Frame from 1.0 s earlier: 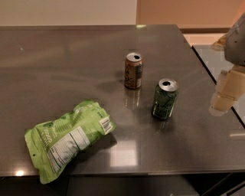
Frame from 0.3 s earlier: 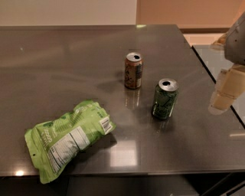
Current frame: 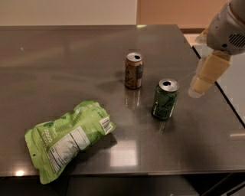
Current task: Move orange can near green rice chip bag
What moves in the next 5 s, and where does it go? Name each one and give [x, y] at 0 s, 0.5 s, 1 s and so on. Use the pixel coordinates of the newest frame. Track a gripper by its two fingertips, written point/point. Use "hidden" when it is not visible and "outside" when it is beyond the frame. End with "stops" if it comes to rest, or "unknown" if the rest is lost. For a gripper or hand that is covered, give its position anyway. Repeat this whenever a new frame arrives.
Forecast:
orange can: [134, 71] [134, 71] [134, 71] [134, 71] [134, 71] [134, 71] [134, 71] [134, 71] [134, 73] [129, 80] [121, 87]
robot gripper: [194, 95]/[198, 41] [171, 82]/[179, 37] [150, 77]/[162, 39] [139, 79]/[152, 45] [132, 80]/[144, 49] [130, 79]/[141, 50] [131, 75]/[139, 56] [132, 72]/[138, 60] [132, 73]/[139, 62] [128, 81]/[134, 68] [120, 88]/[127, 74]

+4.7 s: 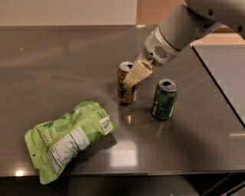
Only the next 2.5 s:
orange can: [127, 83] [118, 88] [113, 93] [111, 96] [115, 100] [121, 103]
robot gripper: [126, 83]/[132, 70] [118, 90]/[124, 76] [113, 96]/[119, 81] [110, 100]/[116, 84] [109, 109]/[118, 77] [109, 117]/[119, 69]

